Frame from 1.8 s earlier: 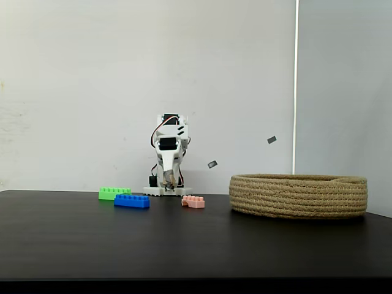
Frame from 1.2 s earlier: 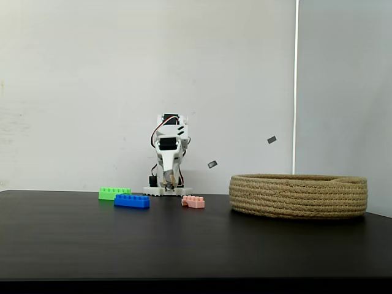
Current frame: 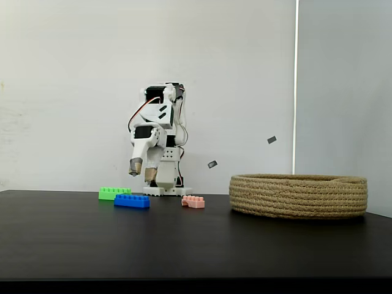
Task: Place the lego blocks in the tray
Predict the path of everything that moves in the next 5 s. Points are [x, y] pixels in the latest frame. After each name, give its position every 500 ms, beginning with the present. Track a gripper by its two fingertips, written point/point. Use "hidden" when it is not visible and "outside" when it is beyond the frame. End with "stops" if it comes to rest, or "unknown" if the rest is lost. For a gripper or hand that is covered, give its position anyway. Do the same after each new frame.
blue lego block: [132, 201] [132, 201] [132, 201] [131, 200] [151, 194] [200, 181] [249, 168] [279, 160] hidden hidden hidden
white robot gripper: [134, 175]/[149, 184] [116, 183]/[136, 191] [109, 191]/[129, 197] [116, 196]/[128, 198] [139, 192]/[146, 193] [189, 177]/[191, 180] [239, 163]/[237, 167] [248, 156]/[248, 161] [194, 161]/[207, 166] [172, 171]/[193, 177] [170, 184]/[197, 191]

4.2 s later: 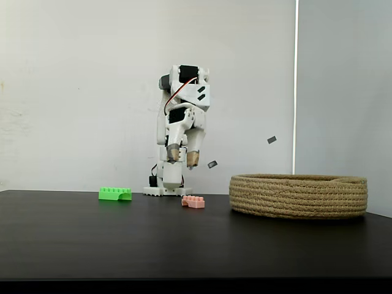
pink lego block: [193, 202] [193, 202] [193, 202] [193, 202] [192, 196] [192, 168] [259, 150] hidden hidden hidden hidden
white robot gripper: [173, 163]/[191, 168] [171, 176]/[195, 182] [169, 190]/[198, 196] [171, 200]/[202, 203] [191, 200]/[201, 197] [194, 170]/[201, 170] [268, 148]/[260, 153] [284, 153]/[271, 168] [214, 171]/[216, 172] [142, 176]/[155, 182] [116, 179]/[130, 184]

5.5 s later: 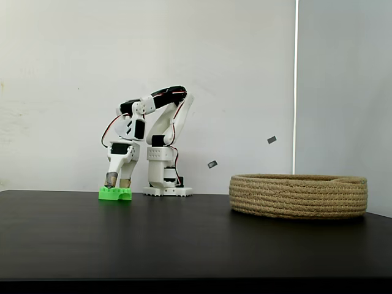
green lego block: [115, 194] [116, 194] [126, 171] [195, 154] [254, 143] [269, 159] hidden hidden hidden hidden hidden
white robot gripper: [108, 189]/[124, 192] [113, 197]/[121, 195] [123, 175]/[130, 173] [195, 155]/[197, 156] [256, 139]/[253, 142] [273, 139]/[269, 146] [249, 150]/[245, 155] [214, 163]/[212, 165] [191, 174]/[190, 173] [186, 180]/[185, 179] [186, 182]/[185, 181]

